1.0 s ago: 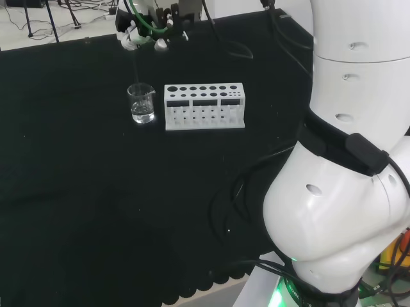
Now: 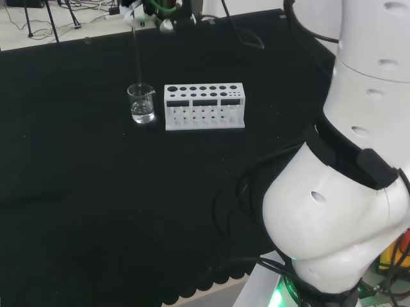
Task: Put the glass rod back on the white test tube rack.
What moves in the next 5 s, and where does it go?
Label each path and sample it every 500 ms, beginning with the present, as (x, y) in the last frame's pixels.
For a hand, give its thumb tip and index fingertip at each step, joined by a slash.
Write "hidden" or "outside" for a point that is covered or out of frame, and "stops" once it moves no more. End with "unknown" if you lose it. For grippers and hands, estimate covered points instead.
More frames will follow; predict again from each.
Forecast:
clear glass rod: (136, 53) (167, 42) (198, 30) (227, 31) (225, 38) (224, 51) (226, 63) (226, 70) (226, 76) (224, 81) (226, 82)
robot hand: (134, 17)/(131, 22) outside outside (229, 0)/(227, 0) (228, 2)/(225, 6) (227, 16)/(224, 21) (228, 28)/(226, 33) (229, 36)/(226, 42) (229, 44)/(226, 49) (227, 47)/(222, 53) (230, 51)/(225, 57)

